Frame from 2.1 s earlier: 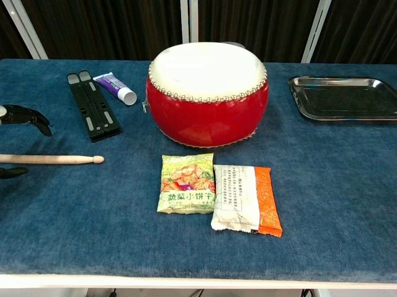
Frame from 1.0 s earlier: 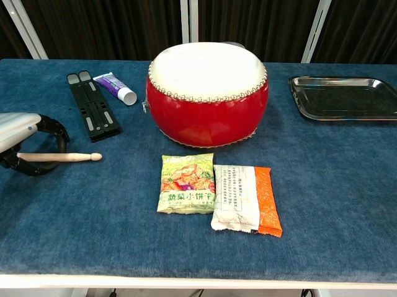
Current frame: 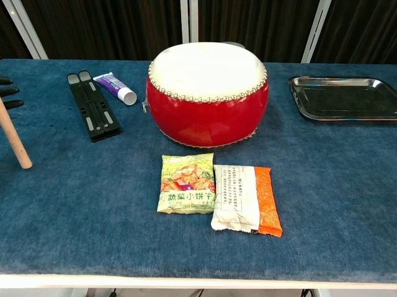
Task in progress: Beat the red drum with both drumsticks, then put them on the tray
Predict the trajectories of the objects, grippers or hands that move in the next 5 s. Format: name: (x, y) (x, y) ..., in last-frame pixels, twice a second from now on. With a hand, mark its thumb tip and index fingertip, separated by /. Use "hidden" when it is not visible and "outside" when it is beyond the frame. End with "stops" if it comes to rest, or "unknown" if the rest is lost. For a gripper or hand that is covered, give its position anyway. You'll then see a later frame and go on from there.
plain wooden drumstick: (4, 119) (4, 123) (4, 123) (7, 106) (10, 99) (13, 89) (14, 82) (14, 77) (81, 28) (135, 32) (147, 51)
wooden drumstick with black band: hidden hidden hidden hidden hidden hidden hidden hidden hidden (297, 8) (296, 28)
left robot hand: (1, 90)/(12, 81) (0, 100)/(9, 81) (14, 87)/(16, 85) (54, 91)/(45, 92) (62, 94)/(43, 94) (72, 97)/(51, 96) (71, 100)/(47, 92) (63, 103)/(35, 82) (87, 60)/(83, 41) (121, 57)/(125, 40) (128, 72)/(133, 56)
right robot hand: outside outside outside outside outside outside outside outside (381, 13)/(375, 2) (335, 24)/(330, 11) (311, 44)/(306, 30)

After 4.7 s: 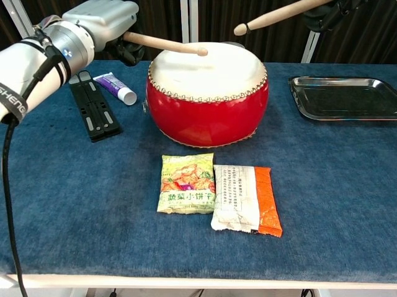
plain wooden drumstick: (151, 42) (144, 58) (138, 43) (140, 37) (145, 55) (146, 56) hidden hidden (57, 1) (59, 2) (60, 1)
wooden drumstick with black band: (297, 8) (295, 42) (288, 41) (285, 14) (283, 1) (278, 41) (319, 54) (350, 69) (344, 85) (345, 88) (353, 96)
left robot hand: (133, 62)/(138, 45) (124, 79)/(130, 64) (120, 62)/(126, 47) (123, 59)/(128, 43) (125, 76)/(132, 61) (125, 77)/(131, 62) (89, 47)/(94, 31) (57, 24)/(61, 7) (49, 32)/(53, 15) stops
right robot hand: (312, 29)/(308, 15) (310, 54)/(305, 41) (302, 55)/(299, 42) (300, 32)/(296, 19) (298, 22)/(295, 9) (293, 54)/(290, 42) (331, 66)/(332, 55) (359, 80)/(363, 69) (351, 97)/(351, 84) (354, 102)/(350, 85) (360, 110)/(352, 89)

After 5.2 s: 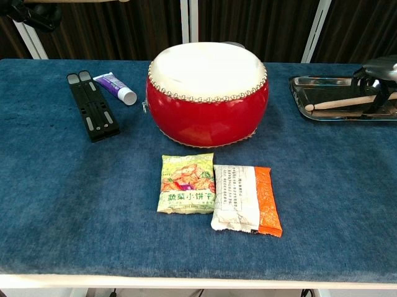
plain wooden drumstick: (61, 0) (109, 20) (148, 20) (162, 18) (168, 16) (170, 19) (170, 25) (174, 25) (203, 22) (272, 18) (364, 7)
left robot hand: (51, 28)/(56, 12) (95, 46)/(100, 29) (131, 47)/(136, 30) (145, 45)/(150, 28) (151, 43)/(156, 27) (152, 46)/(158, 29) (151, 53)/(157, 36) (146, 59)/(152, 36) (131, 59)/(133, 17) (90, 44)/(82, 15) (59, 43)/(51, 18)
right robot hand: (363, 113)/(354, 90) (354, 87)/(351, 68) (294, 23)/(296, 11) (222, 16)/(226, 2) (192, 24)/(190, 11) (188, 28)/(187, 14) (185, 34)/(186, 19) (193, 35)/(195, 21) (232, 28)/(238, 14) (299, 15)/(304, 3) outside

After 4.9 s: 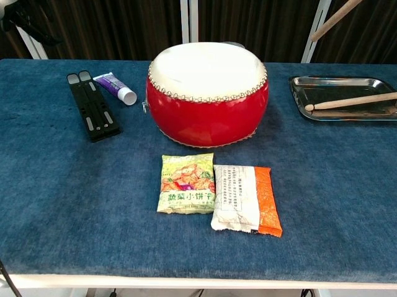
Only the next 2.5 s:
plain wooden drumstick: (358, 1) (390, 33) (358, 53) (334, 75) (323, 91) (316, 84)
wooden drumstick with black band: (358, 100) (358, 100) (358, 100) (350, 97) stops
left robot hand: (60, 41)/(52, 16) (55, 50)/(47, 26) (37, 59)/(29, 37) (26, 65)/(21, 22) (20, 69)/(14, 28) (9, 67)/(0, 31)
right robot hand: outside outside (368, 52)/(357, 35) (336, 73)/(324, 60) (344, 82)/(330, 69) (351, 84)/(339, 72)

